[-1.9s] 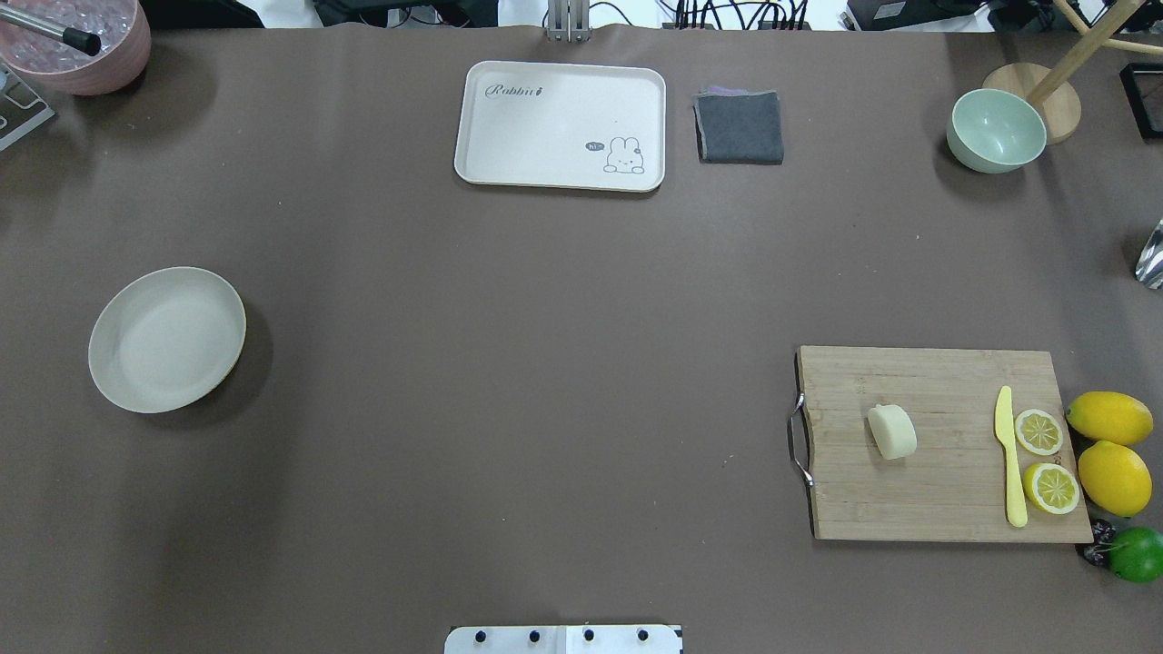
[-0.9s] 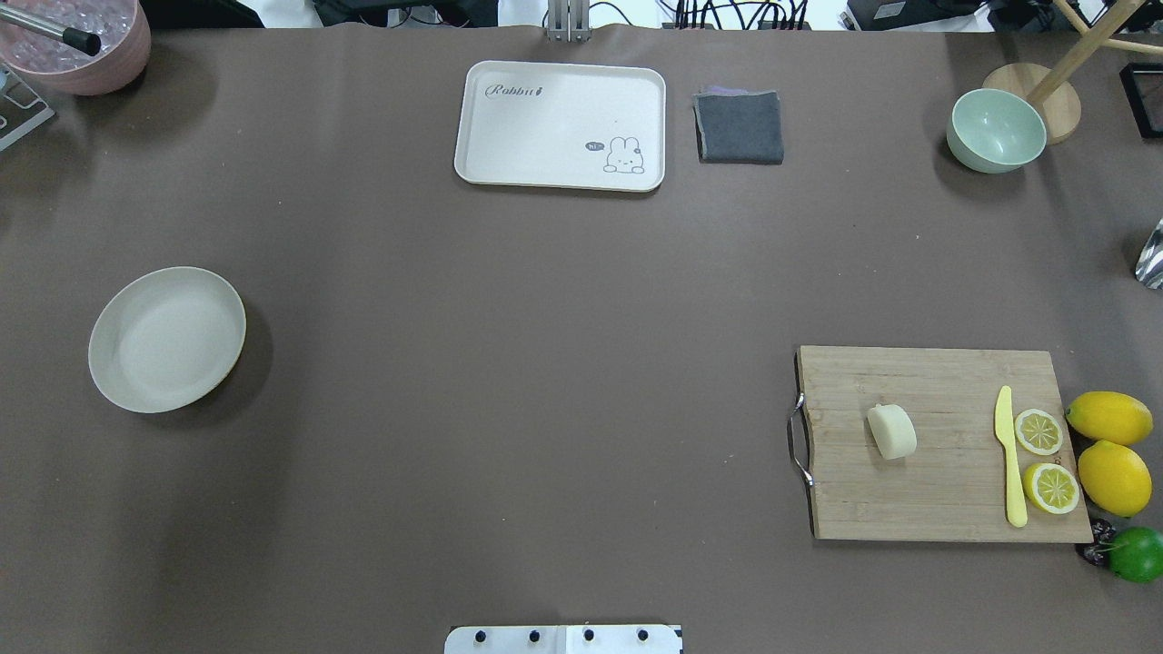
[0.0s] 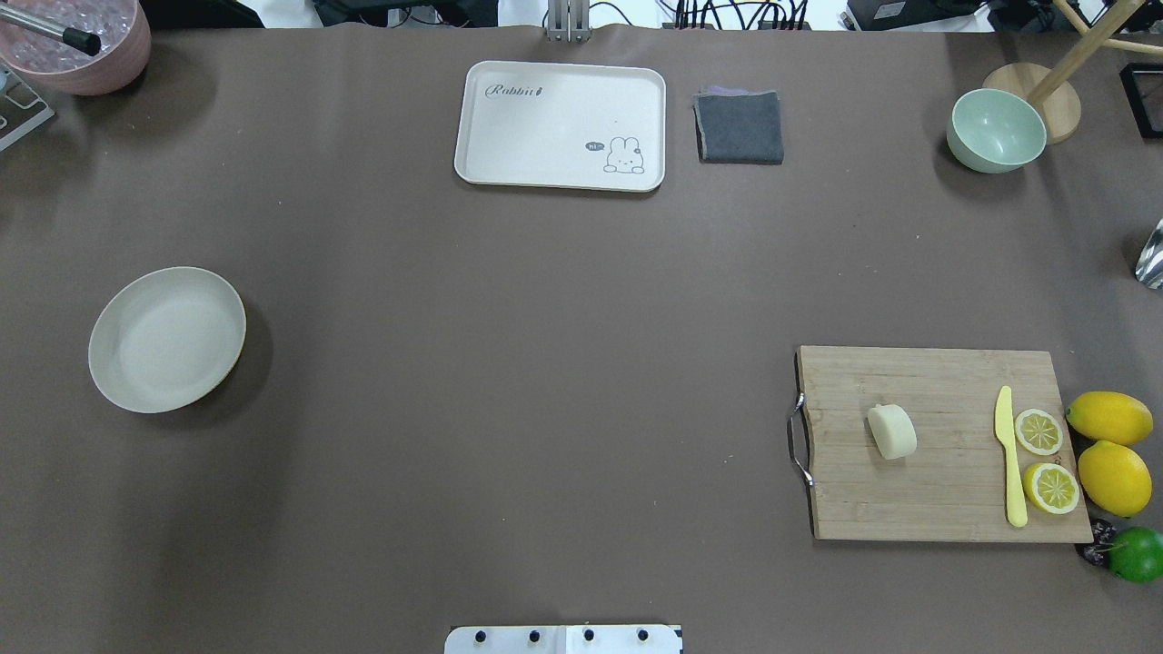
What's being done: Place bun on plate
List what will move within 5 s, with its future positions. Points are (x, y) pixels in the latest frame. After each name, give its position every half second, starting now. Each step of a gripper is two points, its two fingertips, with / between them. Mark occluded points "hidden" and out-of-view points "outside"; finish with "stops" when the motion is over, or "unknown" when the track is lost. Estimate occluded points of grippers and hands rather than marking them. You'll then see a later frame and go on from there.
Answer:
round white plate: (167, 340) (167, 340) (167, 340) (167, 340) (167, 340) (167, 340) (167, 340) (167, 340) (167, 340) (176, 329) (192, 312)
robot's left gripper: outside outside outside outside outside outside outside (19, 304)/(77, 305) (85, 325)/(134, 328) (110, 335)/(119, 336) (115, 325)/(117, 325)
robot's right gripper: outside outside outside outside outside outside (1089, 222)/outside (958, 257)/(1032, 263) (934, 271)/(1008, 276) stops

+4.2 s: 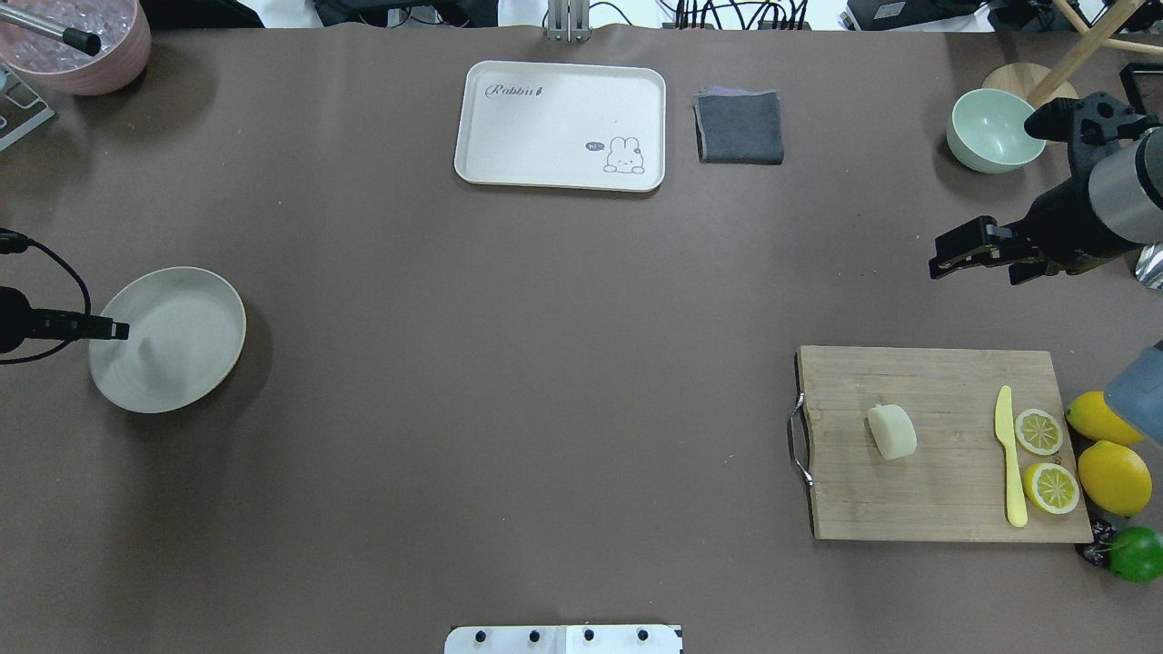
round white plate: (167, 340) (183, 322) (216, 301) (398, 264) (536, 282) (542, 311) (547, 340) (559, 377) stops
pale steamed bun: (890, 431) (890, 431) (890, 431) (890, 431) (890, 431) (890, 431) (890, 431) (890, 431) (889, 431) (867, 420) (809, 391)
robot's left gripper: (89, 329)/(130, 332) (114, 344)/(116, 344) (145, 293)/(147, 292) (350, 267)/(353, 267) (460, 291)/(463, 290) (464, 299)/(466, 298) (469, 336)/(472, 336) (487, 383)/(490, 383) (486, 388)/(490, 387) (454, 384)/(511, 376) (409, 350)/(473, 346)
robot's right gripper: (934, 271)/(1008, 276) (935, 271)/(1009, 276) (931, 283)/(1005, 286) (887, 322)/(959, 318) (867, 375)/(938, 367) (866, 413)/(933, 401) (866, 424)/(929, 413) (866, 426)/(926, 416) (871, 431)/(912, 425) (874, 424)/(884, 423) (803, 387)/(812, 386)

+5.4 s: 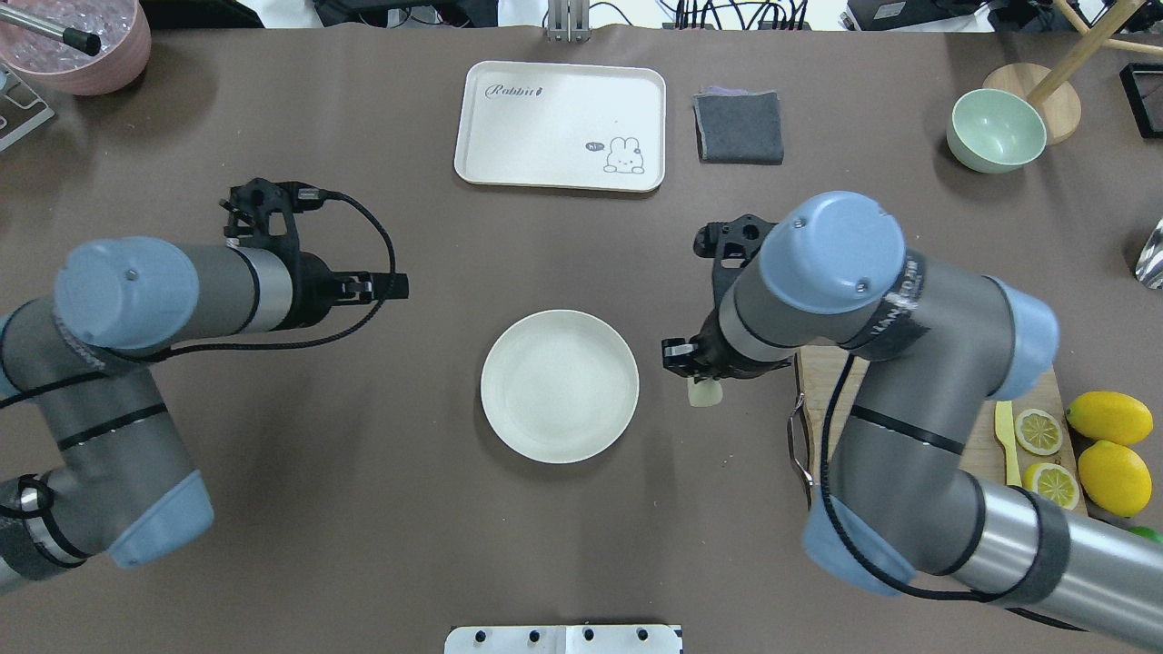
pale steamed bun: (703, 381) (606, 380) (604, 383) (611, 386) stops
robot's left gripper: (345, 292)/(410, 290) (268, 260)/(333, 256) (251, 255)/(317, 250) (241, 245)/(307, 238) (181, 219)/(249, 218) outside/(29, 189) outside outside stops
robot's right gripper: (707, 375)/(714, 375) (604, 375)/(611, 375) (562, 377)/(602, 378) (535, 368)/(607, 372) (586, 294)/(666, 305) (869, 210)/(960, 207) outside outside outside outside outside

